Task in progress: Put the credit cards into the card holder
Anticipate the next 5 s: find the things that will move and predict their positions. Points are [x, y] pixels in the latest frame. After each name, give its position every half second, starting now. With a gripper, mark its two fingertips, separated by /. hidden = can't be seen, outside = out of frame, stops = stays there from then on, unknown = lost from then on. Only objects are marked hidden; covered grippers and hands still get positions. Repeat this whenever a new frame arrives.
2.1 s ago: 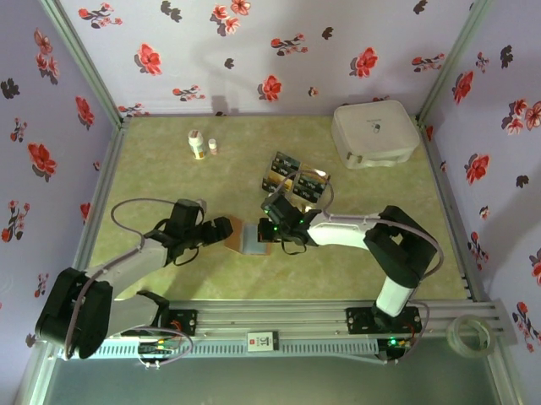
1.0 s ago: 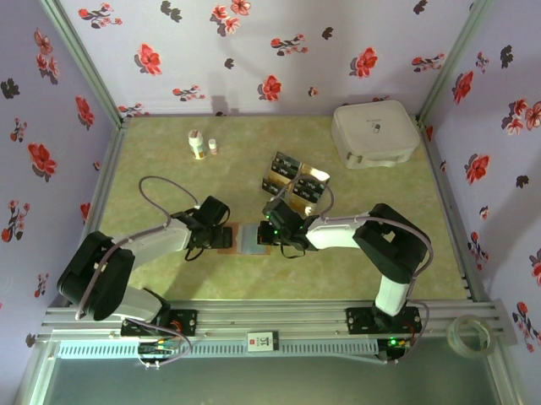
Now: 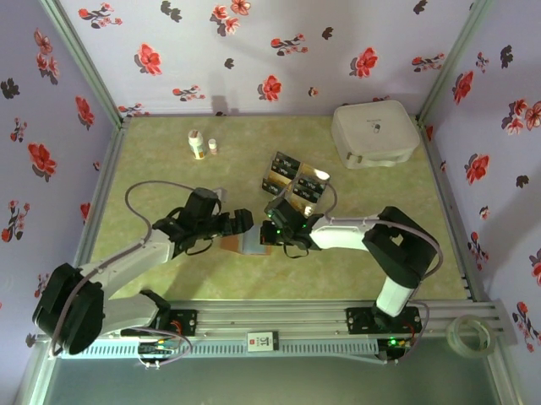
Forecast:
robot's left gripper: [226, 224]/[250, 219] [223, 233]/[247, 228] [220, 236]/[245, 233] [219, 238]/[243, 235] [215, 233]/[239, 231] [222, 234]/[246, 233] [222, 242]/[245, 241] [218, 235]/[242, 235] [228, 230]/[251, 229] [226, 243]/[248, 243] [226, 241]/[249, 242]
robot's right gripper: [264, 235]/[264, 235] [266, 229]/[270, 230] [262, 224]/[266, 224] [258, 227]/[265, 228] [258, 226]/[264, 226] stops

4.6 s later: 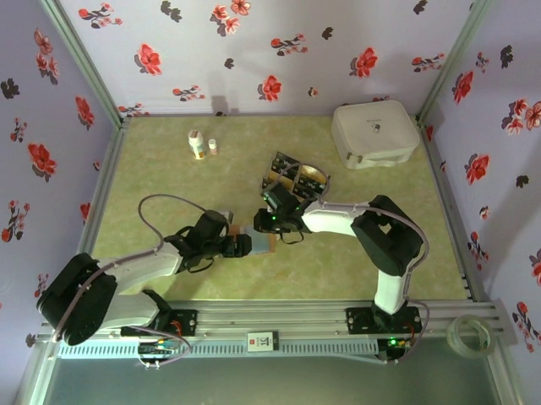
robot's left gripper: [226, 243]/[248, 243] [226, 241]/[249, 241] [225, 240]/[249, 242] [225, 238]/[248, 241] [226, 237]/[245, 240] [226, 237]/[245, 239] [226, 237]/[245, 239] [216, 236]/[243, 238] [199, 227]/[227, 224] [195, 229]/[223, 224] [197, 233]/[225, 228]
robot's right gripper: [258, 224]/[263, 225] [255, 226]/[260, 227] [253, 227]/[258, 227] [251, 227]/[258, 227] [248, 221]/[260, 223] [252, 223]/[264, 226] [250, 224]/[261, 228] [240, 222]/[251, 225] [221, 215]/[233, 217] [224, 218]/[236, 220] [269, 220]/[284, 221]

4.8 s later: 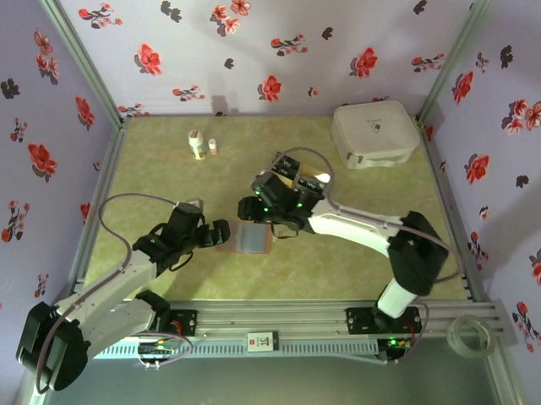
gold credit card: hidden hidden hidden [301, 204] [302, 205] [303, 205] [301, 207] [300, 208] [298, 207] [297, 205] [292, 195]
robot's left gripper: [196, 231]/[224, 226] [198, 235]/[226, 231] [201, 234]/[229, 230] [207, 231]/[234, 226] stops
robot's right gripper: [243, 210]/[257, 211] [277, 225]/[292, 226] [292, 225]/[306, 226] [282, 190]/[296, 186] [293, 201]/[304, 194] [298, 204]/[307, 197] [301, 204]/[307, 200] [300, 206]/[306, 201] [299, 204]/[301, 203] [298, 204]/[298, 204] [298, 196]/[298, 196]

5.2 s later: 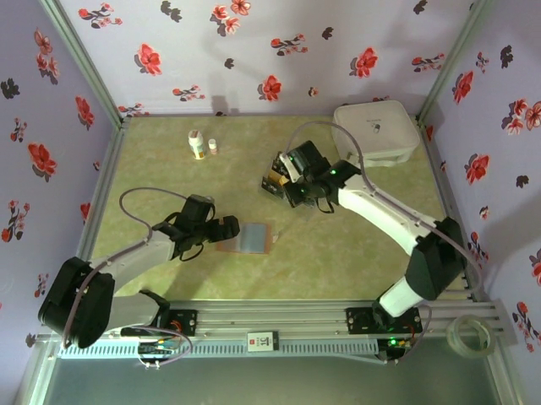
gold credit card: [289, 189] [287, 198] [291, 202] [286, 205] [270, 212] [264, 222] [259, 225] [257, 227] [257, 230] stops
robot's left gripper: [208, 231]/[234, 225] [210, 234]/[237, 229] [223, 239]/[249, 236] [223, 238]/[249, 235] [209, 241]/[237, 239] [205, 245]/[234, 243] [203, 246]/[232, 245] [200, 246]/[230, 245] stops
robot's right gripper: [293, 190]/[293, 190] [293, 198]/[293, 198] [297, 202]/[297, 202] [293, 204]/[293, 204] [277, 214]/[277, 214] [270, 224]/[270, 224] [265, 227]/[265, 227] [264, 229]/[264, 229] [263, 231]/[263, 231] [263, 233]/[263, 233] [261, 236]/[261, 236]

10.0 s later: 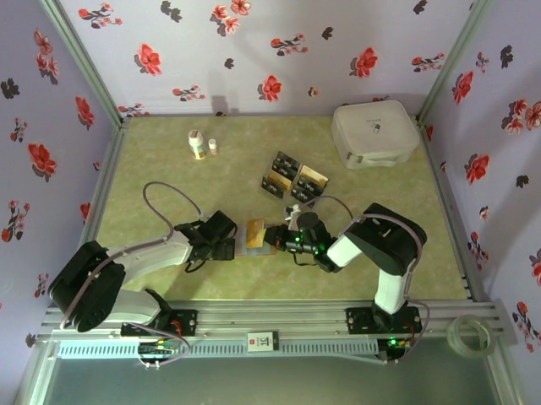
robot's left gripper: [196, 247]/[226, 248] [196, 247]/[226, 248] [196, 247]/[226, 248] [196, 247]/[226, 248] [196, 247]/[226, 248] [197, 247]/[227, 248] [197, 247]/[227, 248] [197, 247]/[227, 248] [196, 247]/[226, 248] [192, 241]/[222, 240] [185, 239]/[215, 237]
robot's right gripper: [262, 234]/[262, 234] [262, 234]/[262, 234] [260, 236]/[260, 236] [258, 237]/[258, 237] [260, 239]/[260, 239] [259, 240]/[259, 240] [258, 240]/[258, 240] [253, 236]/[257, 239] [250, 233]/[260, 236] [261, 226]/[268, 227] [263, 234]/[264, 234]

